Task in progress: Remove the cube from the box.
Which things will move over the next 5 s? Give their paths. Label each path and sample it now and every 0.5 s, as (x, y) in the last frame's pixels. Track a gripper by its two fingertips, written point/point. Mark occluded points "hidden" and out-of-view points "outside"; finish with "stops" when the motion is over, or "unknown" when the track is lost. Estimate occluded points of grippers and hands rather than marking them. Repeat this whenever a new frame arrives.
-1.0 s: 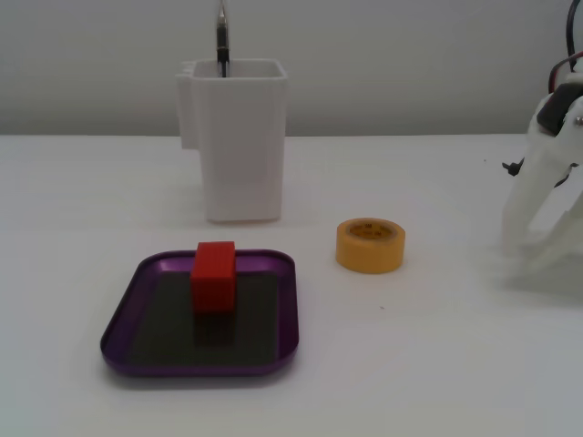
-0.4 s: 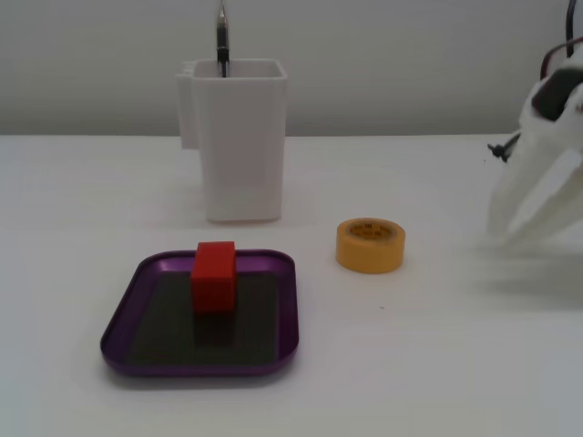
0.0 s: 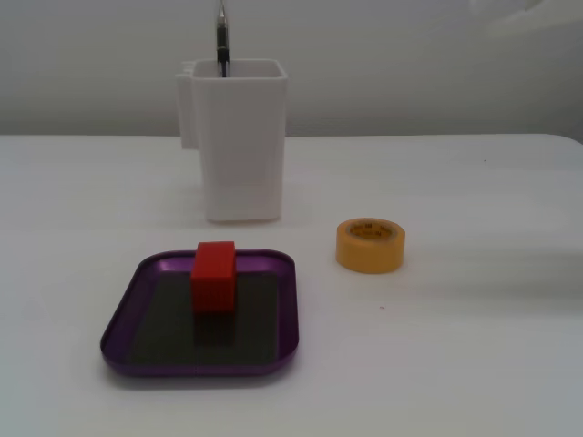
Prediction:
red block: (213, 277) (213, 277) (213, 277) (213, 277) (218, 277) (217, 214) (328, 198) (376, 290) (364, 314) (339, 313) (334, 313)
white robot gripper: (474, 13)/(488, 33) (233, 130)/(342, 175) (147, 216)/(250, 248) (151, 231)/(252, 261) (185, 264)/(257, 282) (189, 217)/(248, 229) (293, 210)/(355, 207) (342, 301)/(404, 290) (332, 288)/(399, 284) outside (537, 40)/(560, 32)

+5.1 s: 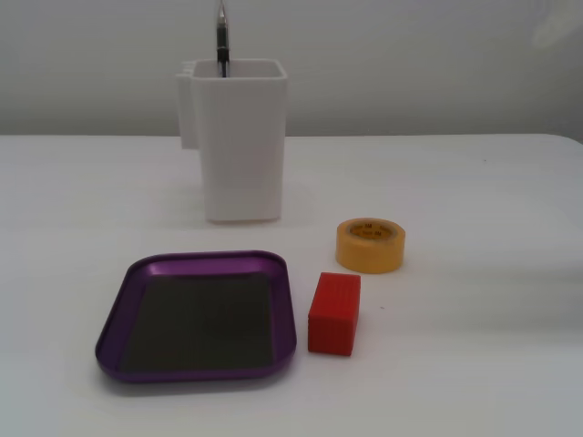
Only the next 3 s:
white robot gripper: (537, 40)/(560, 32) (493, 161)/(541, 182) (473, 237)/(529, 272) (490, 245)/(529, 271) (507, 253)/(529, 271) stops

